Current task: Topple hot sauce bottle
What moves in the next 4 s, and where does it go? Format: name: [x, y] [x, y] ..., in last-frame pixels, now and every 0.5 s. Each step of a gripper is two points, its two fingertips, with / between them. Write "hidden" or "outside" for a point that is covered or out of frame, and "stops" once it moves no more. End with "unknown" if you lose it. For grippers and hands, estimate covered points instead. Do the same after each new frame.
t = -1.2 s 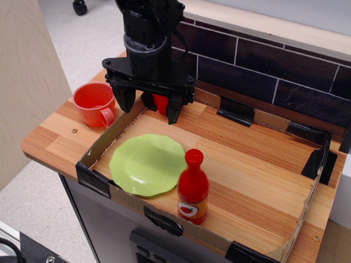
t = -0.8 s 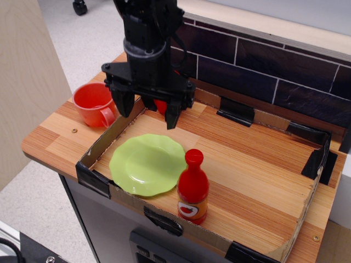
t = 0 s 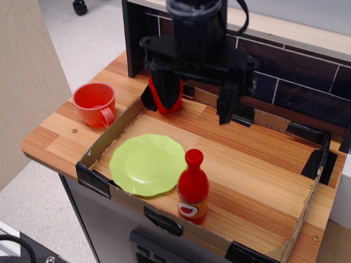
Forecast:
red hot sauce bottle: [193, 190] [193, 190] [193, 190] [207, 193] [231, 198] [255, 203] [265, 199] [263, 198] [267, 205]
black robot gripper: [169, 109]/[223, 124] [165, 147]/[219, 170] [167, 166]/[216, 186] [188, 169]/[228, 183] [216, 167]/[251, 175] [245, 164]/[274, 167] [257, 158]/[281, 158] [256, 161]/[278, 162] [253, 170]/[282, 173]

